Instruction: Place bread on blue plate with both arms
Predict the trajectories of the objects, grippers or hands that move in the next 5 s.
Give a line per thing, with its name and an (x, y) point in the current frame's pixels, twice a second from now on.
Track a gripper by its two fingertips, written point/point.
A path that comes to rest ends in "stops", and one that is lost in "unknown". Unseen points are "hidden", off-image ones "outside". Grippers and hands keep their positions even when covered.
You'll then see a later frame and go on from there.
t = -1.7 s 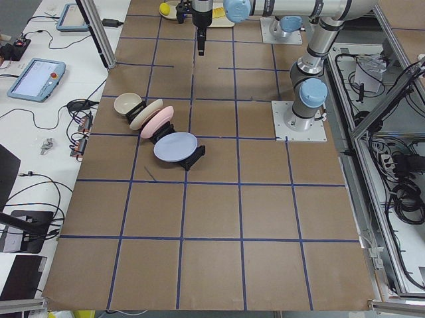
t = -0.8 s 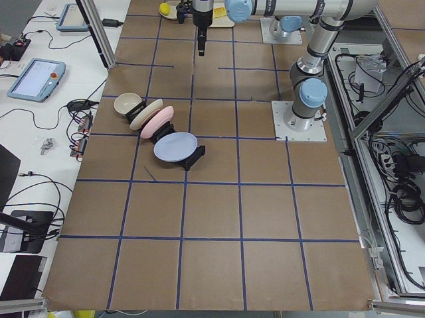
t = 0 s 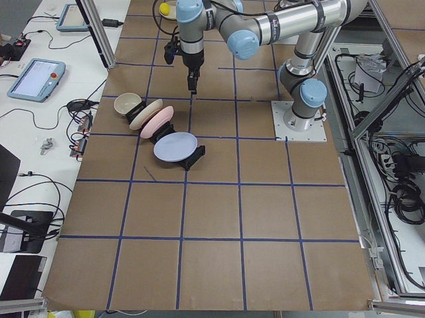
blue plate: (175, 146) (175, 146) (175, 146) (175, 146) (175, 146) (175, 146) (179, 140) (187, 122) (192, 99) (198, 76) (200, 63)
yellow bread: hidden hidden hidden (218, 13) (218, 13) (218, 13) (216, 4) hidden hidden hidden hidden
right gripper: (194, 94)/(191, 89) (181, 120)/(180, 115) (168, 146)/(169, 140) (154, 171)/(158, 165) (156, 170)/(160, 165) (160, 166)/(163, 163) (162, 160)/(165, 156) (171, 141)/(173, 137) (178, 117)/(180, 114) (185, 93)/(187, 90) (190, 79)/(191, 75)

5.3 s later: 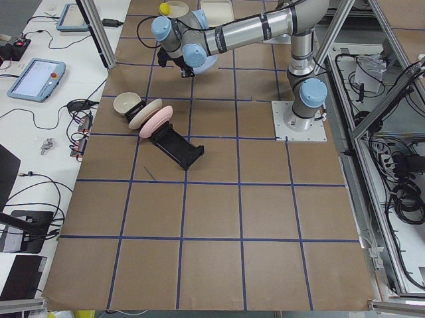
blue plate: (200, 61) (197, 61) (193, 61) (190, 61) stops
yellow bread: hidden hidden hidden (209, 0) (201, 10) (194, 22) (191, 35) (189, 49) (187, 57) (187, 64) (187, 64)
left gripper: outside outside outside outside outside (191, 23)/(191, 20) (188, 37)/(188, 34) (185, 51)/(185, 48) (184, 59)/(184, 55) (184, 63)/(184, 59) (179, 51)/(179, 46)
right gripper: (190, 76)/(191, 73) (186, 74)/(188, 71) (183, 72)/(184, 69) (179, 70)/(180, 67) (179, 72)/(180, 68) (181, 74)/(181, 68) (185, 74)/(184, 68) (189, 74)/(187, 68) (192, 72)/(190, 66) (195, 69)/(194, 63) (197, 60)/(196, 54)

